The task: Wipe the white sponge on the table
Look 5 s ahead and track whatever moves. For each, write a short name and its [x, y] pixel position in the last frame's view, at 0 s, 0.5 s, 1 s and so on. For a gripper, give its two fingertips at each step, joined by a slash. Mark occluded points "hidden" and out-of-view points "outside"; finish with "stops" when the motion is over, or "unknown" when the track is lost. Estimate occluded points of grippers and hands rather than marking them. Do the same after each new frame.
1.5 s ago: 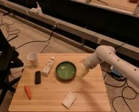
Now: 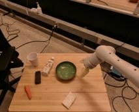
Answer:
white sponge: [69, 100] [69, 100] [69, 100] [69, 100] [69, 100] [69, 100] [69, 100] [69, 100] [69, 100] [69, 100] [73, 102]
robot's right gripper: [80, 76]/[81, 63] [80, 76]/[81, 63] [81, 76]/[81, 63] [81, 81]/[79, 68] [79, 93]/[72, 79] [79, 97]/[70, 84] [81, 97]/[73, 84] [78, 100]/[70, 87] [75, 106]/[67, 92] [74, 104]/[69, 96] [75, 99]/[74, 98]

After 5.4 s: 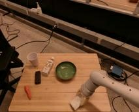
white sponge: [77, 102] [81, 97] [81, 92] [78, 98] [81, 96] [85, 94] [81, 93] [72, 96] [75, 103] [82, 99] [80, 95]
robot's right gripper: [79, 99]/[79, 98] [83, 94]/[83, 93] [83, 90]/[83, 89] [80, 95]/[80, 94] [89, 99]/[88, 98] [90, 93]/[90, 92] [85, 89]/[85, 89] [75, 93]/[75, 92] [79, 101]/[79, 100] [87, 96]/[87, 95] [82, 90]/[82, 90]

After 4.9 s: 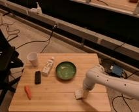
white sponge: [81, 94] [76, 99] [74, 103] [80, 101] [80, 94] [74, 94] [72, 102] [80, 99] [79, 96] [73, 93] [76, 97]
robot's right gripper: [84, 91]/[84, 90] [76, 93]/[76, 92] [76, 101]/[76, 100] [85, 99]/[85, 98] [83, 91]/[83, 90] [75, 91]/[75, 91] [75, 99]/[75, 98] [86, 99]/[86, 98] [85, 91]/[85, 91] [75, 91]/[75, 90] [70, 98]/[70, 97]

